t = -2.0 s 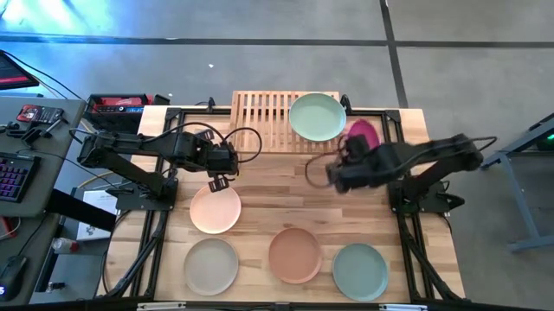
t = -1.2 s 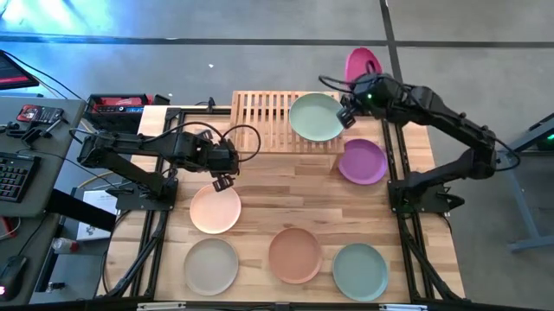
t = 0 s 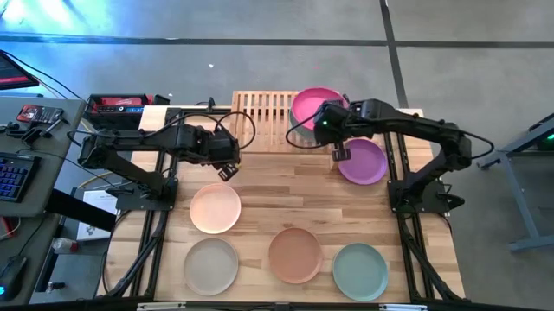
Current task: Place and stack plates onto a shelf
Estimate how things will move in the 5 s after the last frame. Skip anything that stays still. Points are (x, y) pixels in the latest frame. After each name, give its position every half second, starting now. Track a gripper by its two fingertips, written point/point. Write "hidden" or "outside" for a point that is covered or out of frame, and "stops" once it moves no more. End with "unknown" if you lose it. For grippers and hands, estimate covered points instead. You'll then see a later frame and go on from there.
robot's left gripper: (221, 150)/(225, 155) (221, 150)/(225, 155) (221, 150)/(225, 155) (221, 150)/(225, 155) (221, 150)/(225, 155) (223, 154)/(227, 158) (232, 156)/(235, 161) stops
robot's right gripper: (326, 133)/(326, 133) (325, 134)/(325, 134) (325, 134)/(325, 134) (325, 135)/(325, 135) (326, 137)/(325, 132) (323, 135)/(323, 129) (337, 145)/(338, 140) (349, 174)/(351, 169) (347, 184)/(349, 180) (351, 185)/(354, 181) (351, 186)/(353, 182)

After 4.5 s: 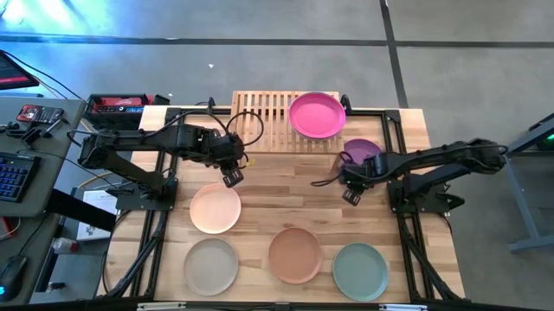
purple plate: (363, 162) (363, 162) (363, 162) (363, 162) (363, 162) (363, 162) (364, 163) (365, 164) (369, 164) (373, 160) (381, 146)
robot's right gripper: (351, 185)/(354, 181) (351, 187)/(354, 182) (351, 186)/(353, 181) (348, 186)/(351, 182) (348, 184)/(351, 181) (349, 181)/(352, 178) (352, 185)/(355, 181) (351, 183)/(351, 183) (355, 180)/(355, 180) (356, 171)/(356, 171) (363, 157)/(363, 157)

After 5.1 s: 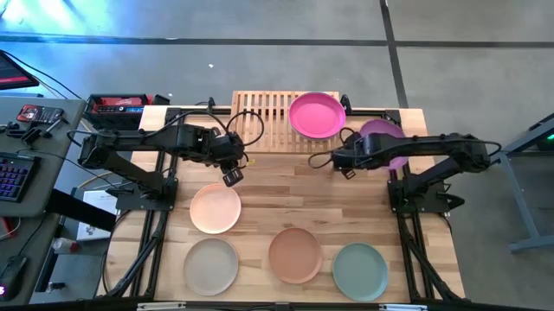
purple plate: (383, 144) (380, 99) (370, 63) (334, 73) (318, 107) (317, 114) stops
robot's right gripper: (364, 155)/(364, 155) (366, 121)/(366, 121) (354, 82)/(354, 82) (331, 103)/(331, 103) (324, 131)/(324, 131) (321, 135)/(321, 135) (321, 134)/(321, 134) (319, 135)/(319, 131) (318, 138)/(317, 130) (317, 128)/(317, 120) (316, 132)/(315, 125)

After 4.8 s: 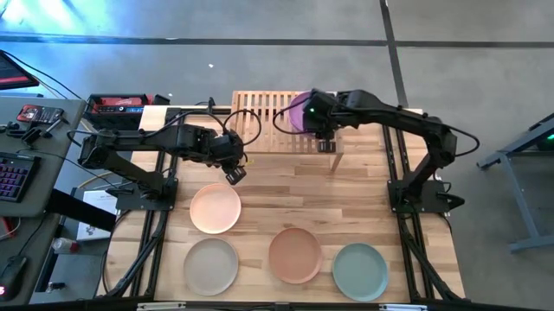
pale peach plate: (216, 209) (216, 209) (216, 209) (216, 209) (216, 209) (216, 209) (216, 210) (217, 210) (219, 210) (225, 213) (237, 205)
robot's left gripper: (234, 156)/(237, 161) (234, 156)/(237, 161) (234, 156)/(237, 161) (227, 179)/(231, 183) (232, 199)/(236, 201) (230, 209)/(234, 212) (233, 217)/(237, 219) (236, 221)/(240, 224) (239, 224)/(239, 224) (239, 231)/(239, 231) (243, 230)/(243, 230)
robot's right gripper: (316, 131)/(316, 124) (315, 134)/(315, 127) (312, 126)/(313, 119) (312, 114)/(315, 107) (307, 121)/(311, 115) (306, 140)/(310, 134) (304, 151)/(308, 145) (306, 153)/(309, 146) (307, 153)/(311, 147) (307, 149)/(311, 143) (307, 146)/(312, 140)

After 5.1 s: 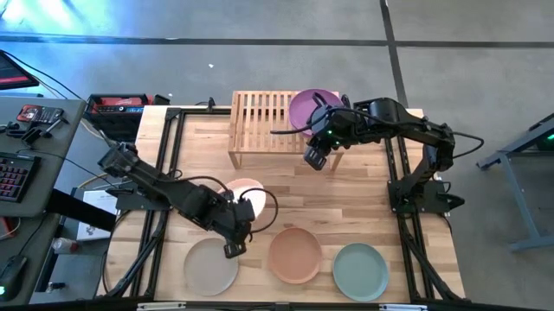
pale peach plate: (240, 203) (246, 160) (252, 116) (255, 99) (259, 107) (258, 109) (258, 111) stops
robot's left gripper: (243, 227)/(244, 228) (244, 189)/(244, 189) (248, 145)/(248, 145) (251, 127)/(251, 127) (256, 131)/(256, 131) (256, 133)/(256, 133) (253, 134)/(253, 134) (253, 133)/(253, 137) (242, 132)/(243, 136) (225, 158)/(225, 162) (212, 177)/(211, 181)
robot's right gripper: (308, 143)/(312, 137) (307, 137)/(312, 130) (307, 133)/(312, 127) (311, 122)/(316, 115) (315, 114)/(320, 107) (316, 115)/(320, 108) (315, 118)/(319, 112) (314, 118)/(319, 112) (315, 140)/(320, 134) (315, 191)/(322, 187) (312, 232)/(318, 231)

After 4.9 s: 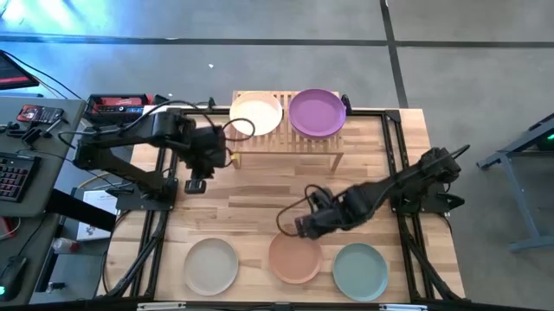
teal plate: (360, 272) (360, 272) (360, 272) (360, 272) (360, 272) (355, 264) (345, 237) (332, 200) (315, 161) (299, 131) (284, 119)
robot's left gripper: (214, 173)/(213, 177) (210, 191)/(210, 194) (212, 198)/(211, 201) (212, 197)/(211, 201) (212, 197)/(211, 201) (212, 197)/(211, 201) (214, 197)/(213, 201) (213, 195)/(213, 199) (213, 179)/(213, 185) (213, 160)/(216, 165) (213, 151)/(216, 155)
robot's right gripper: (311, 226)/(318, 225) (320, 254)/(327, 254) (327, 264)/(334, 264) (328, 272)/(335, 272) (332, 274)/(333, 274) (332, 266)/(332, 266) (326, 239)/(326, 239) (314, 208)/(314, 208) (306, 182)/(306, 182) (300, 150)/(300, 150) (298, 146)/(298, 146)

